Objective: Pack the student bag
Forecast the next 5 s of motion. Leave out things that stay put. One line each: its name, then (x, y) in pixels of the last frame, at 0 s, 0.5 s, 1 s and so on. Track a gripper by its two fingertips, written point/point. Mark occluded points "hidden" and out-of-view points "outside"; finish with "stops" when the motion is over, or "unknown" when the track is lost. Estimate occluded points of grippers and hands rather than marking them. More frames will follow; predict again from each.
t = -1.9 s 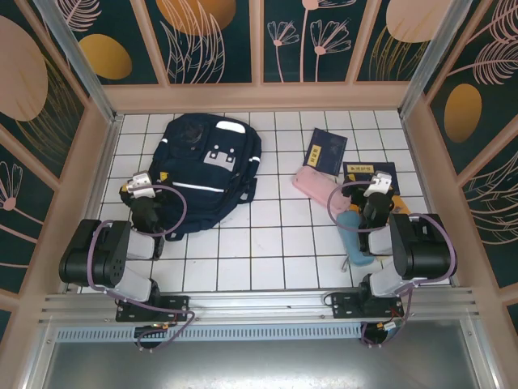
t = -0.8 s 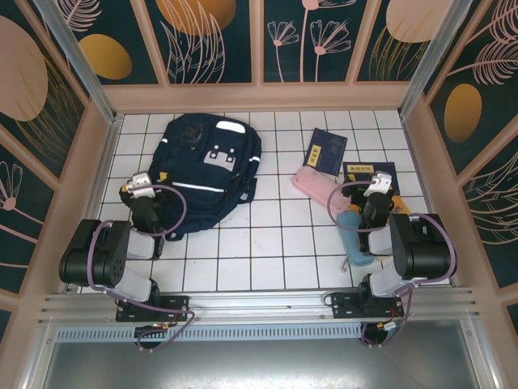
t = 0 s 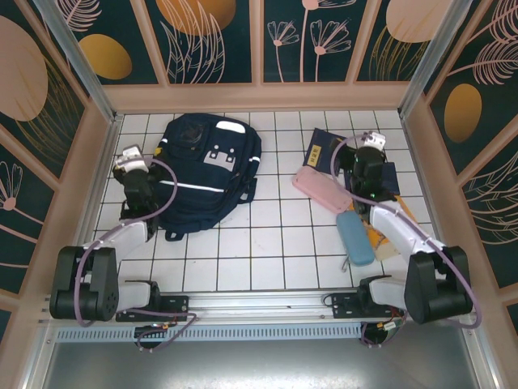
navy backpack: (203, 173) (203, 173) (203, 173) (216, 179) (229, 183) stops
left gripper: (118, 165)/(158, 149) (172, 135)/(180, 148) (189, 148)/(194, 162) (218, 159)/(220, 174) (257, 174)/(256, 190) (266, 183)/(262, 198) (265, 190)/(261, 194) (262, 182)/(258, 186) (259, 174)/(256, 178) (256, 169)/(253, 172) (254, 166)/(250, 170)
right gripper: (343, 144)/(384, 154) (264, 156)/(261, 168) (250, 167)/(249, 173) (264, 173)/(263, 178) (278, 174)/(276, 179) (290, 169)/(286, 178) (292, 171)/(287, 182) (286, 174)/(281, 185) (279, 178)/(276, 188) stops

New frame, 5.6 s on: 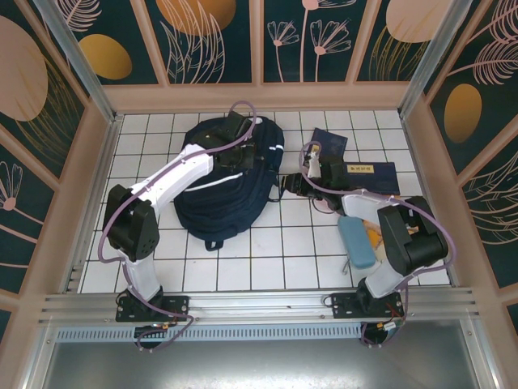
navy backpack: (228, 178) (228, 177) (228, 176) (227, 174) (226, 174) (226, 173) (227, 169) (227, 168) (228, 169) (230, 169) (234, 167)
left gripper: (250, 163)/(247, 166) (249, 162)/(246, 165) (248, 160)/(244, 164) (245, 158)/(242, 161) (244, 158)/(241, 161) (244, 157)/(240, 161) (243, 153)/(240, 156) (243, 151)/(240, 154) (245, 152)/(242, 155) (250, 152)/(247, 155) (259, 147)/(256, 151)
right gripper: (282, 177)/(282, 187) (280, 175)/(280, 186) (278, 173)/(278, 184) (280, 173)/(280, 185) (273, 176)/(273, 185) (270, 173)/(270, 180) (271, 165)/(269, 171) (271, 163)/(269, 168) (272, 167)/(270, 172) (271, 182)/(270, 186) (266, 200)/(265, 204)

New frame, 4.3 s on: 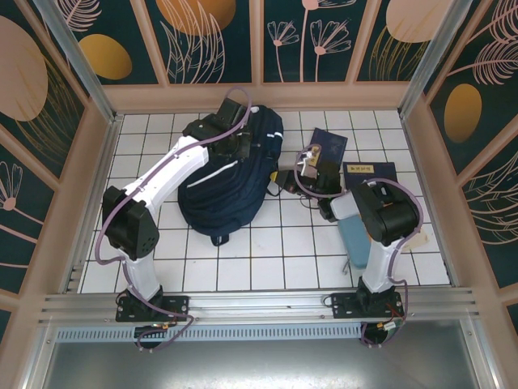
navy backpack: (228, 170) (232, 168) (236, 165) (241, 161) (242, 159) (242, 158) (242, 158) (242, 158) (242, 155) (245, 153) (248, 152)
left gripper: (247, 153)/(244, 156) (255, 149)/(252, 153) (256, 144)/(254, 149) (226, 132)/(230, 144) (239, 148)/(238, 162) (258, 168)/(250, 181) (261, 176)/(251, 187) (260, 182)/(253, 189) (256, 173)/(253, 176) (256, 162)/(253, 166) (258, 155)/(255, 158)
right gripper: (273, 174)/(271, 178) (268, 193)/(267, 197) (266, 205)/(266, 209) (275, 194)/(275, 198) (278, 190)/(278, 194) (280, 189)/(280, 193) (280, 188)/(280, 192) (280, 188)/(280, 192) (281, 186)/(281, 190) (261, 197)/(261, 201) (241, 205)/(242, 209)

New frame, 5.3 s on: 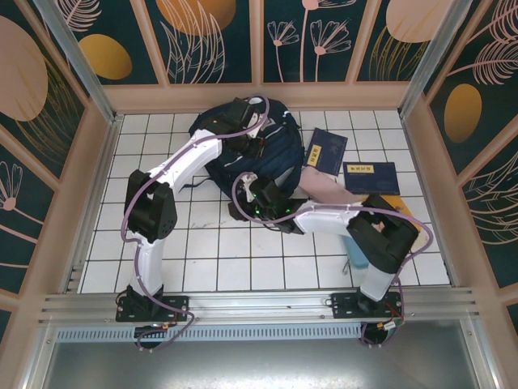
left gripper: (261, 153)/(257, 156) (258, 156)/(255, 160) (257, 154)/(253, 157) (240, 152)/(239, 169) (240, 181)/(238, 198) (239, 193)/(236, 202) (234, 195)/(232, 199) (231, 193)/(229, 199) (244, 192)/(241, 204) (241, 193)/(238, 201) (236, 193)/(234, 197)
right gripper: (230, 207)/(231, 211) (275, 165)/(272, 175) (271, 162)/(270, 166) (272, 164)/(270, 168) (271, 160)/(269, 164) (270, 159)/(268, 163) (271, 157)/(269, 161) (272, 157)/(270, 161) stops

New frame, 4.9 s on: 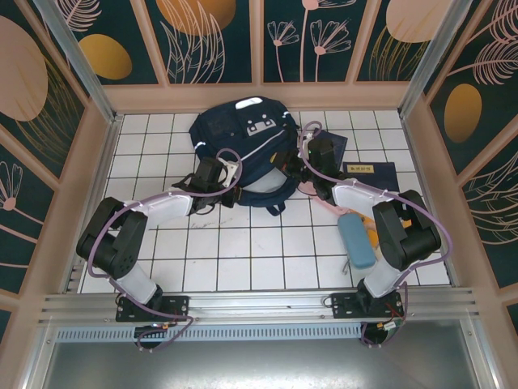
navy notebook with yellow label: (371, 178) (371, 178) (371, 178) (371, 178) (371, 178) (371, 178) (371, 179) (372, 179) (369, 173) (367, 165) (367, 165)
orange picture book: (388, 224) (388, 224) (388, 224) (388, 224) (388, 224) (388, 224) (388, 225) (388, 225) (379, 214) (367, 199) (367, 199)
left gripper: (239, 194)/(236, 198) (225, 190)/(223, 194) (217, 176)/(215, 180) (223, 167)/(223, 176) (230, 158)/(231, 171) (235, 151)/(237, 168) (236, 151)/(238, 168) (236, 152)/(239, 169) (246, 152)/(247, 169) (260, 153)/(260, 170) (267, 153)/(268, 170)
right gripper: (274, 156)/(272, 160) (278, 154)/(276, 158) (270, 150)/(268, 154) (317, 173)/(316, 180) (364, 196)/(365, 206) (402, 216)/(404, 227) (403, 221)/(405, 229) (404, 225)/(405, 232) (396, 220)/(397, 224) (384, 208)/(386, 212) (388, 207)/(390, 212)

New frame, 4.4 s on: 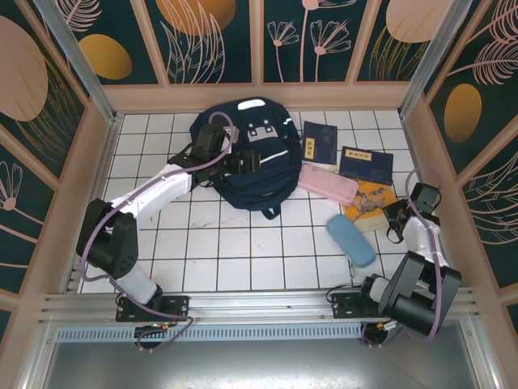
navy notebook with yellow label: (367, 165) (367, 165) (367, 165) (364, 164) (367, 159) (366, 147) (366, 143) stops
orange picture book: (367, 199) (367, 199) (367, 199) (367, 197) (378, 193) (386, 175) (370, 182) (352, 194) (349, 195) stops
left gripper: (258, 152)/(259, 169) (266, 153)/(266, 170) (273, 154)/(274, 171) (276, 154)/(277, 171) (277, 154)/(277, 171) (279, 152)/(280, 170) (286, 153)/(287, 171) (295, 157)/(297, 174) (310, 166)/(310, 182) (322, 180)/(321, 194) (323, 186)/(322, 194)
right gripper: (384, 208)/(385, 212) (387, 208)/(389, 212) (391, 207)/(393, 212) (392, 205)/(394, 210) (400, 180)/(401, 184) (392, 153)/(394, 158) (371, 155)/(372, 159) (349, 169)/(350, 174) (358, 180)/(356, 191) (361, 179)/(358, 188) (357, 180)/(355, 186)

